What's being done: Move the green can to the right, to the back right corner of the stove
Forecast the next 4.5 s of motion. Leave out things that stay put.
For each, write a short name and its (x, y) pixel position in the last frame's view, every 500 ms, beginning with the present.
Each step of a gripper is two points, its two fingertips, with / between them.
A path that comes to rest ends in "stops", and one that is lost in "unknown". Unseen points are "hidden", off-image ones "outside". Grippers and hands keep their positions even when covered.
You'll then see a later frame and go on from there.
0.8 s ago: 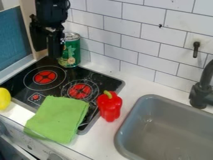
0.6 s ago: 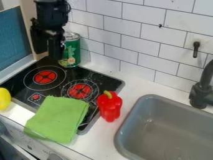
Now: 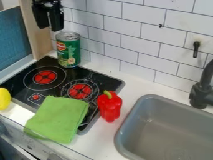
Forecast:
green can: (69, 50) (69, 50) (69, 50) (68, 50) (68, 51) (80, 54) (91, 57) (102, 59) (103, 60) (103, 60)
black robot gripper: (44, 27)/(57, 30) (39, 28)/(53, 28) (43, 33)/(57, 31) (48, 37)/(62, 35) (52, 42)/(68, 40) (64, 49)/(79, 43) (76, 56)/(91, 46) (86, 60)/(101, 49) (81, 45)/(97, 39) (65, 25)/(80, 24)

